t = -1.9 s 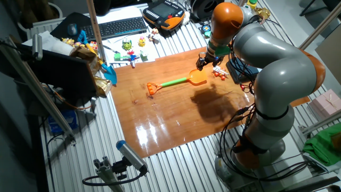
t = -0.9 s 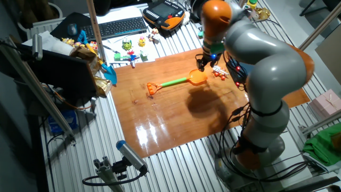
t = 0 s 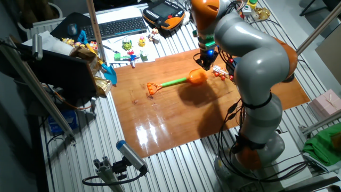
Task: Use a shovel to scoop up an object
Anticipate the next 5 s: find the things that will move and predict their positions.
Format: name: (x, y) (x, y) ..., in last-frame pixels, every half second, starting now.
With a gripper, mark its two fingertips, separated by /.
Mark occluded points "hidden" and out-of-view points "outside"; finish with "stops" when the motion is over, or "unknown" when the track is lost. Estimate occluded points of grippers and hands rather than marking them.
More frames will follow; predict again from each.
robot gripper: (206, 70)/(208, 66) (206, 70)/(209, 66) (206, 70)/(209, 66) (206, 70)/(210, 66) (206, 70)/(209, 66) (205, 70)/(208, 66) (198, 73)/(197, 67) (197, 74)/(195, 68) (196, 74)/(194, 68) (196, 74)/(193, 68) (190, 75)/(188, 68)

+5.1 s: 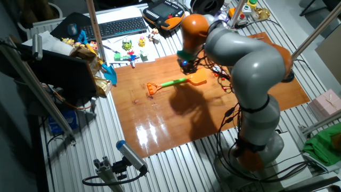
robot gripper: (189, 75)/(187, 68) (183, 77)/(181, 70) (181, 78)/(178, 72) (178, 81)/(175, 75) (176, 83)/(173, 76) (174, 84)/(171, 78) (173, 85)/(170, 78) (172, 85)/(170, 79) (172, 86)/(170, 80) (173, 85)/(172, 81) (178, 81)/(177, 78)

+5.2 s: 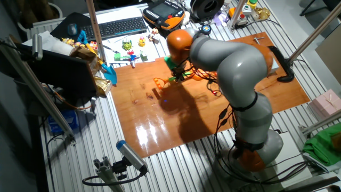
orange toy shovel with green shaft: (183, 78) (186, 78) (190, 78) (192, 78) (194, 79) (197, 79) (200, 79) (202, 79) (205, 79) (207, 78) (209, 78)
robot gripper: (180, 80)/(179, 77) (184, 80)/(183, 77) (188, 81)/(187, 78) (191, 81)/(190, 78) (193, 82)/(192, 79) (196, 81)/(195, 78) (199, 81)/(198, 78) (201, 81)/(200, 78) (204, 81)/(203, 78) (206, 80)/(205, 77) (208, 80)/(207, 77)

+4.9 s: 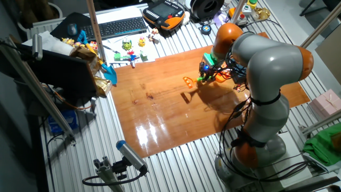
orange toy shovel with green shaft: (208, 78) (209, 77) (205, 75) (199, 74) (193, 74) (186, 77) (181, 82) (178, 87) (176, 89) (175, 91) (174, 93)
small white and red toy figure: (225, 73) (225, 72) (222, 69) (216, 67) (210, 68) (205, 71) (200, 76) (198, 81) (196, 83) stops
robot gripper: (208, 80)/(207, 77) (208, 79)/(207, 76) (204, 77)/(203, 74) (198, 76)/(197, 73) (192, 76)/(190, 73) (185, 80)/(184, 76) (180, 84)/(179, 81) (177, 90)/(176, 86) (175, 93)/(174, 90) stops

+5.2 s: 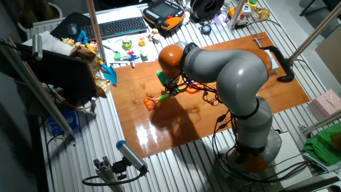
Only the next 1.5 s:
robot gripper: (175, 95)/(172, 89) (177, 93)/(174, 86) (182, 87)/(179, 80) (185, 83)/(183, 76)

